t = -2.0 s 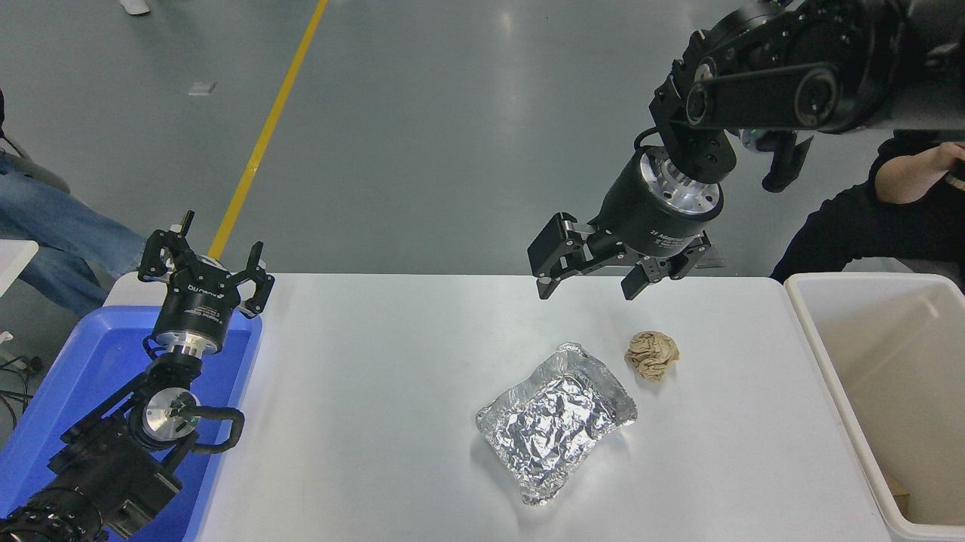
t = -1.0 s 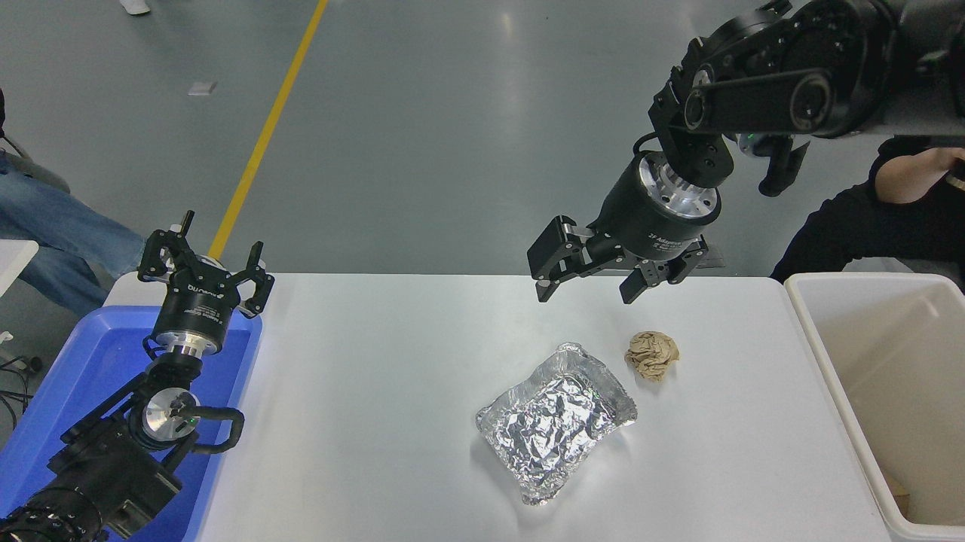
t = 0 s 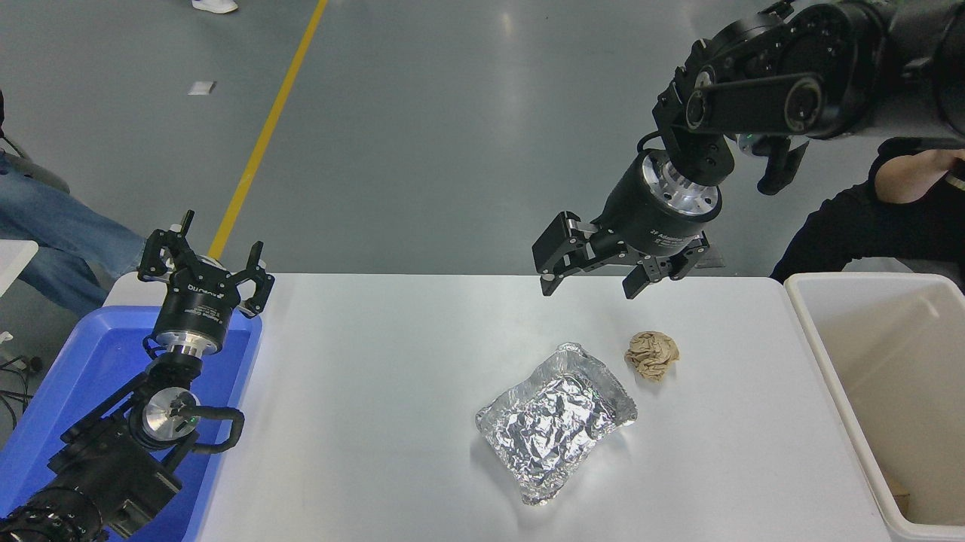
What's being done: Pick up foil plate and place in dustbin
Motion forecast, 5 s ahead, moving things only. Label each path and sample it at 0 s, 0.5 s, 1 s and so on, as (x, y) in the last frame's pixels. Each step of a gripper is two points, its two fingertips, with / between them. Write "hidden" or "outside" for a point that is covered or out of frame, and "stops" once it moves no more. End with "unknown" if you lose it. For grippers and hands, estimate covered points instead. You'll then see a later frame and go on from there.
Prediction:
aluminium foil tray: (555, 420) (555, 420) (555, 420) (555, 420) (555, 420) (555, 420) (555, 420) (555, 420) (553, 420) (544, 408) (521, 379)
robot's right gripper: (552, 286)/(628, 290) (556, 281)/(633, 284) (589, 299)/(659, 303) (612, 318)/(674, 321) (621, 332)/(679, 322) (606, 349)/(660, 335) (598, 369)/(651, 358) (594, 376)/(639, 367) (607, 385)/(617, 382) (607, 388)/(607, 388) (587, 367)/(587, 367)

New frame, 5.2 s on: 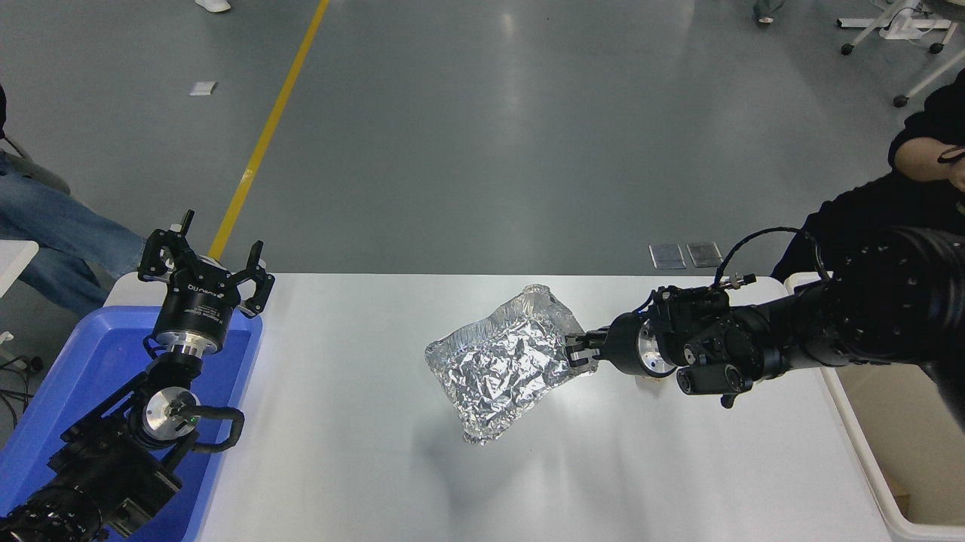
aluminium foil tray: (508, 361) (519, 311) (522, 260) (532, 249) (629, 182) (785, 190) (887, 219) (922, 279) (923, 356) (885, 399) hidden
robot's right gripper: (574, 346)/(574, 346) (590, 295)/(590, 295) (604, 243)/(604, 243) (613, 231)/(613, 231) (688, 195)/(688, 195) (868, 210)/(868, 210) outside outside outside outside (956, 381)/outside

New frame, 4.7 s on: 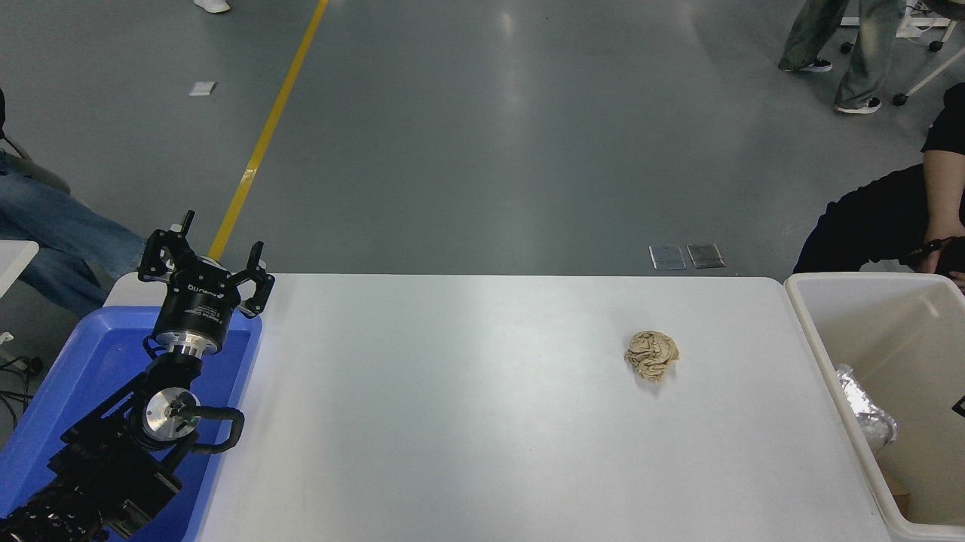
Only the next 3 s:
robot's right gripper: outside (941, 332)/outside (835, 212)/(892, 240) (721, 180)/(780, 199) (650, 191)/(716, 210) (625, 191)/(697, 209) (615, 204)/(692, 219)

